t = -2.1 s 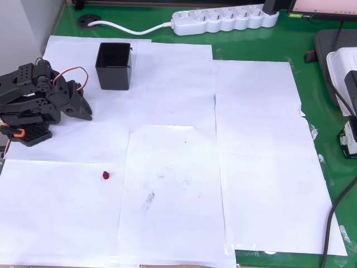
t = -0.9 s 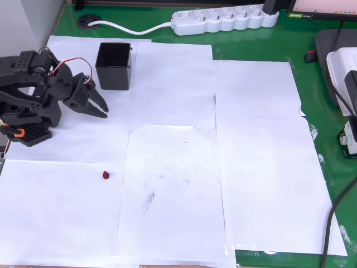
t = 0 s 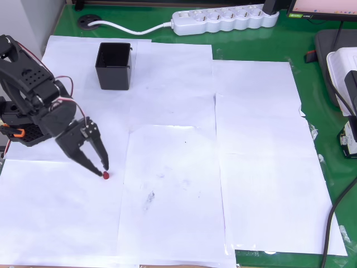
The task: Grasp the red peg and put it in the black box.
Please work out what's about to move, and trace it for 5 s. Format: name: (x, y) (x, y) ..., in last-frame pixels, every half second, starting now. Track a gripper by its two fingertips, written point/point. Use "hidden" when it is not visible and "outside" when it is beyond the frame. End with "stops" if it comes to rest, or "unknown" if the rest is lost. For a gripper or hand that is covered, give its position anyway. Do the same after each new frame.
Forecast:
gripper: (102, 175)/(107, 170) (99, 181)/(104, 176) (108, 177)/(114, 171) (105, 174)/(110, 169) (106, 175)/(116, 163) (107, 176)/(122, 157) (106, 179)/(126, 154) (102, 183)/(121, 159) (105, 188)/(124, 164) (105, 194)/(124, 171) (103, 194)/(123, 174)

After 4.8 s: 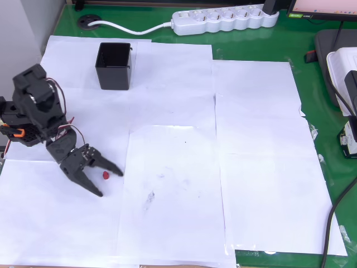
red peg: (106, 175) (106, 175) (106, 175) (106, 175) (108, 176) (113, 179) (120, 183) (129, 188) (135, 191) (136, 188) (136, 187)
gripper: (102, 195)/(123, 175) (104, 192)/(124, 171) (105, 189)/(125, 167) (107, 189)/(126, 166) (122, 198)/(140, 175) (131, 203)/(150, 180) (139, 206)/(157, 182) (148, 212)/(166, 187) (155, 215)/(172, 189) (134, 194)/(150, 169) (131, 192)/(147, 166)

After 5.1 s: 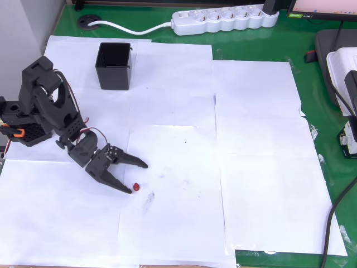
red peg: (136, 187) (136, 187) (136, 187) (136, 187) (136, 187) (136, 187) (137, 186) (137, 186) (137, 186) (140, 136) (143, 73)
gripper: (132, 193)/(147, 167) (130, 195)/(147, 169) (134, 199)/(151, 173) (134, 198)/(151, 174) (136, 196)/(151, 174) (138, 193)/(151, 174) (138, 192)/(151, 175) (137, 192)/(145, 182) (137, 192)/(142, 185) (139, 142)/(144, 135) (142, 79)/(146, 73)

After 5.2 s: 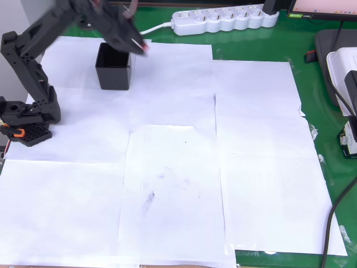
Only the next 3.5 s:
red peg: (144, 48) (127, 48) (110, 48) hidden hidden hidden hidden hidden
gripper: (143, 54)/(147, 47) (126, 54)/(129, 47) (108, 54)/(111, 46) (107, 61)/(110, 52) (108, 61)/(110, 53) (114, 58)/(115, 51) (94, 100)/(95, 95) (88, 123)/(89, 117)

